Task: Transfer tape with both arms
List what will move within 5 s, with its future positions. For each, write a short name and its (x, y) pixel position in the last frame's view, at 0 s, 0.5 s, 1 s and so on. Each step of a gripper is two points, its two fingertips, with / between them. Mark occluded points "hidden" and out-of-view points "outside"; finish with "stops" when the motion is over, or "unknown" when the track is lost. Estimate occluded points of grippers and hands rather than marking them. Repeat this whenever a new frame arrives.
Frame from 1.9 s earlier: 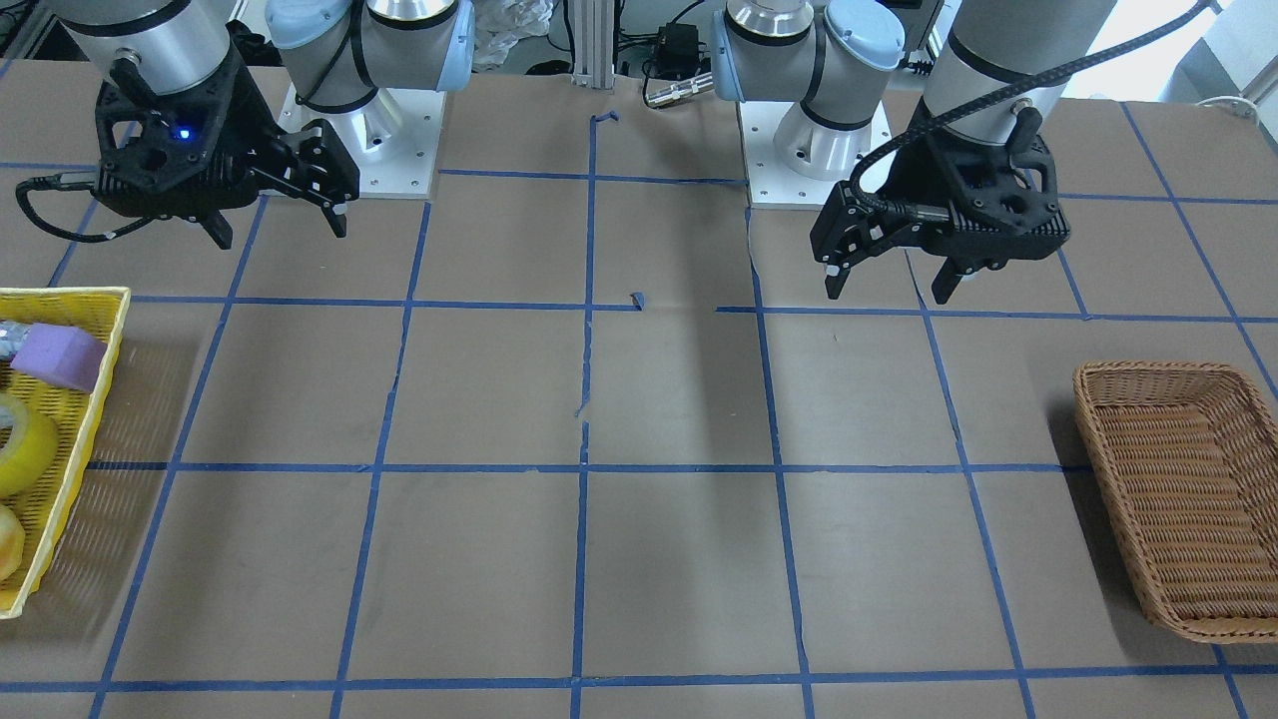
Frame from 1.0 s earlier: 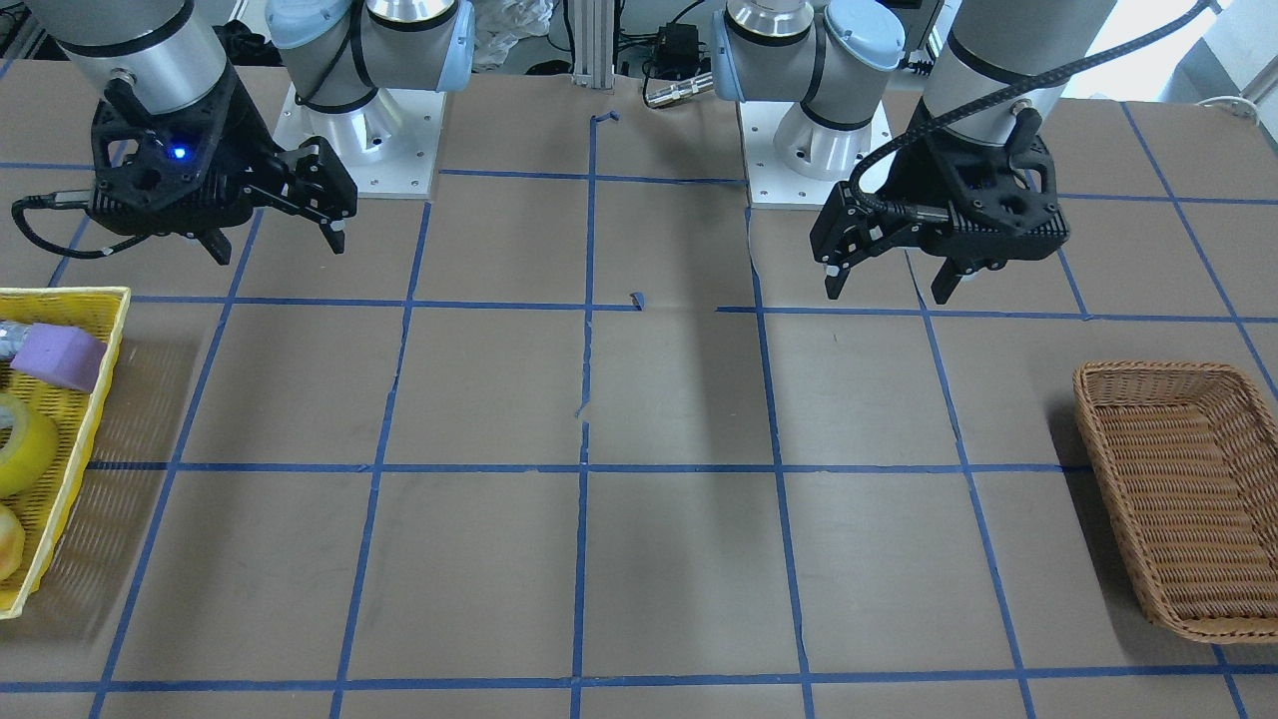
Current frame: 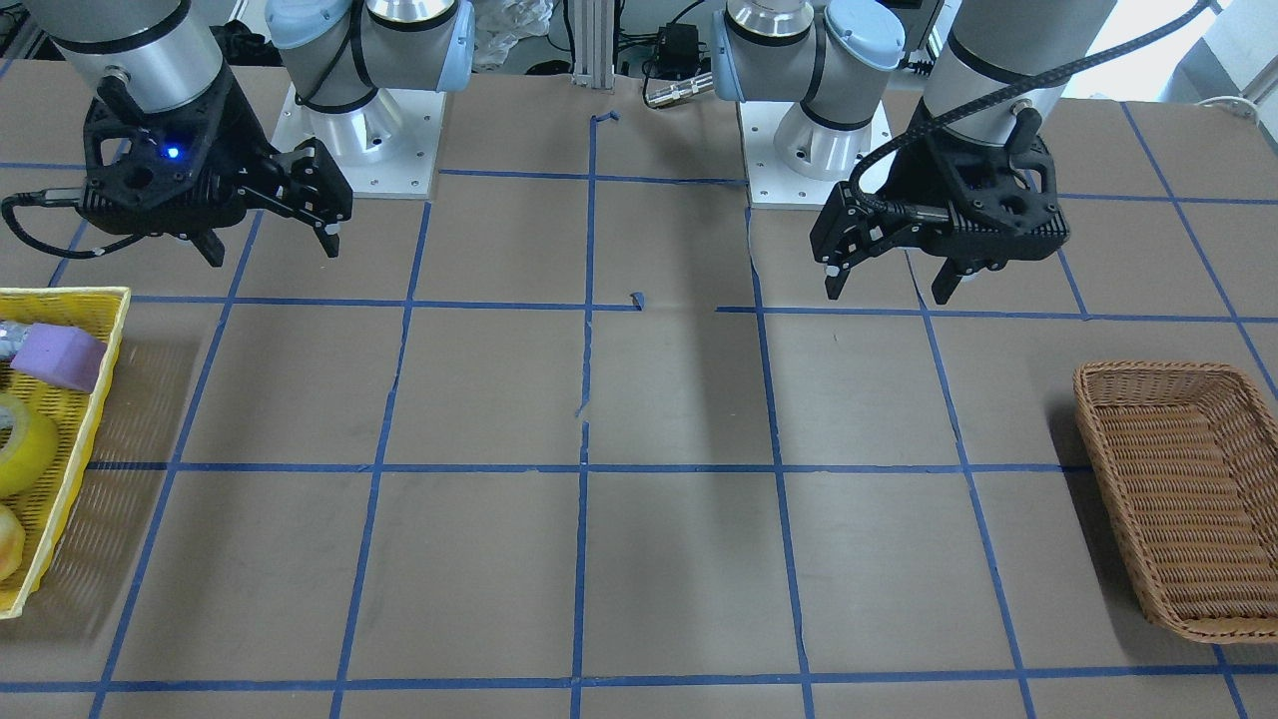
robot's left gripper: (931, 297)/(834, 294) (931, 297)/(834, 293) (934, 284)/(836, 281) (929, 269)/(833, 267) (926, 270)/(830, 267) (922, 272)/(828, 269) (921, 278)/(827, 275) (923, 282)/(828, 278) stops
robot's right gripper: (332, 250)/(226, 258) (336, 251)/(232, 260) (340, 251)/(236, 261) (339, 248)/(235, 257) (271, 280)/(167, 282) (65, 356)/outside outside (5, 467)/outside (39, 471)/outside (29, 472)/(1, 460) outside

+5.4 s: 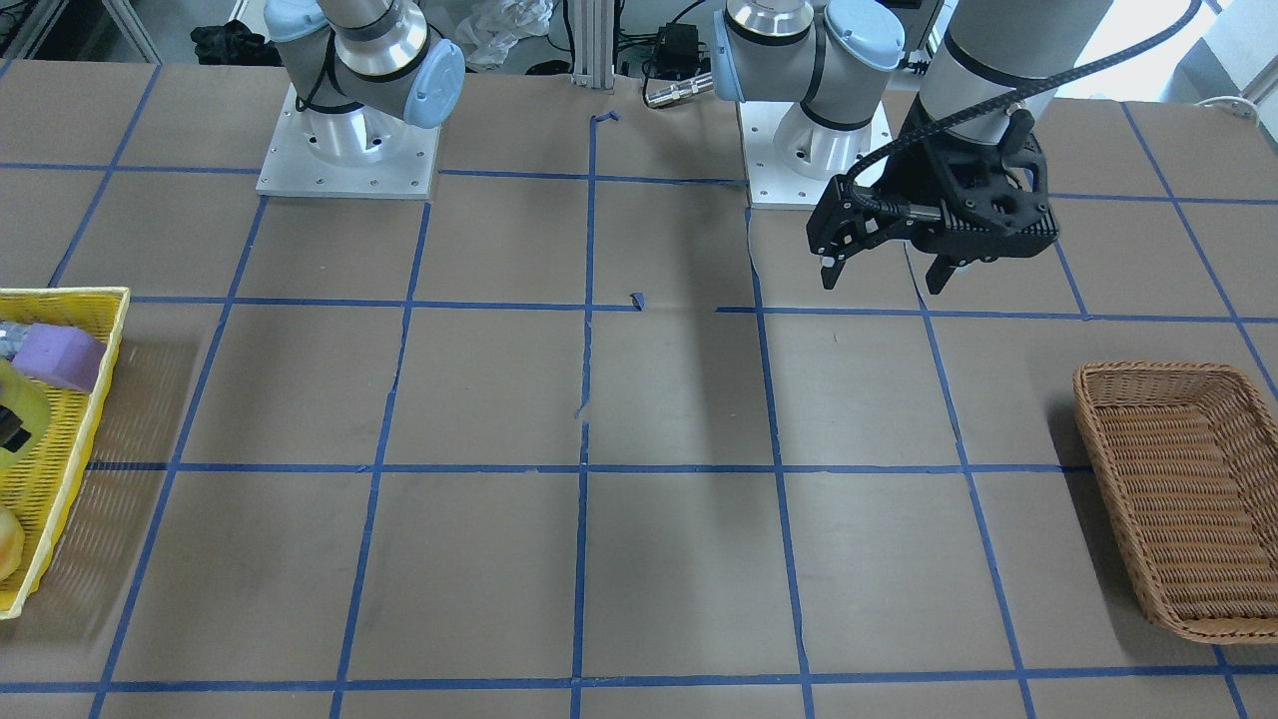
yellow tape roll: (6, 415) (267, 431) (413, 427) (489, 409) (565, 392) (579, 391) stops
robot's left gripper: (925, 287)/(830, 283) (926, 286)/(830, 282) (926, 285)/(831, 282) (927, 285)/(831, 282) (927, 284)/(831, 281) (928, 279)/(832, 275) (920, 275)/(825, 270) (848, 296)/(759, 288) (736, 354)/(659, 347) (672, 387)/(601, 385) (640, 404)/(578, 400)
robot's right gripper: (22, 444)/(5, 435) (309, 462)/(293, 452) (510, 448)/(495, 439) (593, 419)/(579, 412) (615, 399)/(601, 393) (634, 409)/(596, 393) (547, 440)/(476, 414) (354, 411)/(268, 392) (309, 307)/(213, 291) (336, 264)/(239, 253) (345, 259)/(246, 256)

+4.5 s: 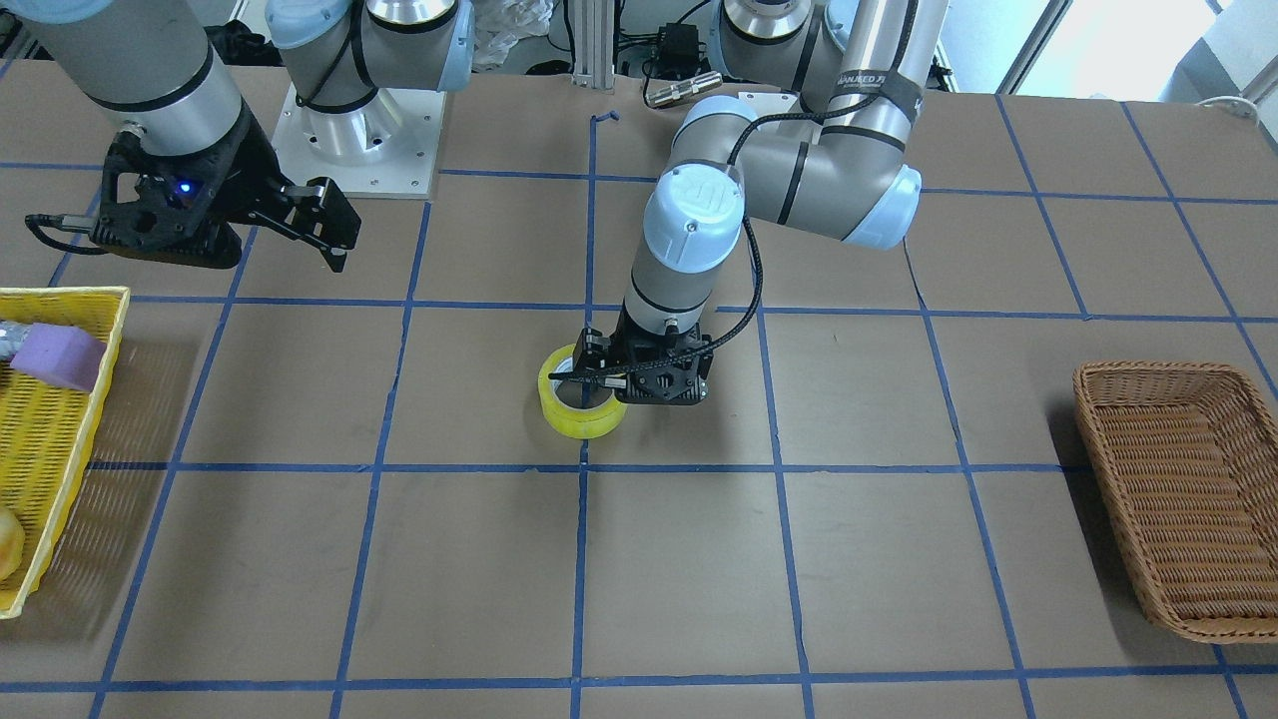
yellow tape roll: (583, 391) (583, 391) (595, 392) (609, 393) (682, 386) (837, 367) (991, 349) (1085, 395) (1176, 445) (1218, 478) (1206, 493)
robot's left gripper: (668, 389)/(597, 386) (639, 405)/(578, 401) (617, 413)/(598, 413) (629, 412)/(612, 411) (711, 385)/(692, 382) (855, 373)/(835, 369) (1040, 360)/(1020, 357) (1194, 390)/(1173, 385) (1271, 476)/(1251, 469) (1273, 495)/(1254, 488) outside/(1234, 482)
robot's right gripper: (338, 263)/(241, 253) (345, 258)/(246, 256) (346, 254)/(248, 253) (356, 251)/(258, 253) (370, 246)/(273, 249) (369, 248)/(270, 251) (350, 250)/(248, 250) (343, 248)/(241, 247) (350, 246)/(250, 246) stops

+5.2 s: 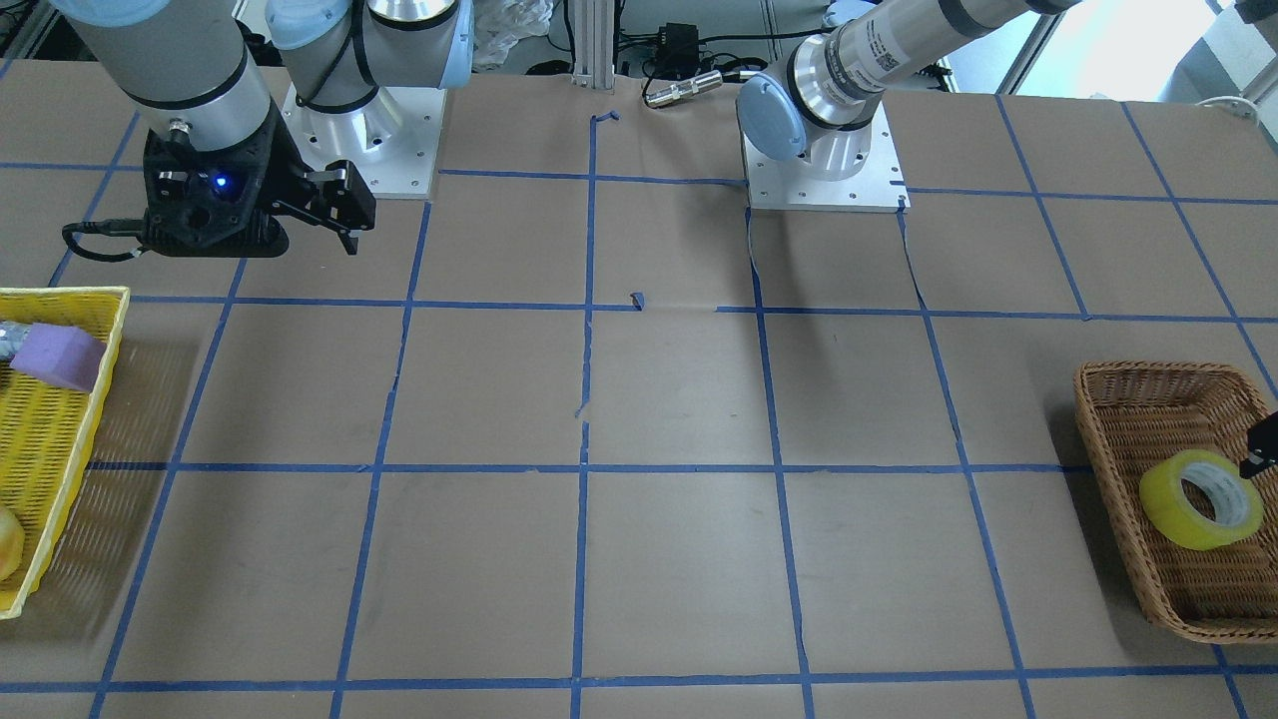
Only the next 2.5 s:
robot's left gripper: outside/(1241, 474) (1213, 445)/(1138, 424) (962, 347)/(877, 346) (886, 295)/(801, 300) (906, 291)/(811, 297) (907, 287)/(812, 293)

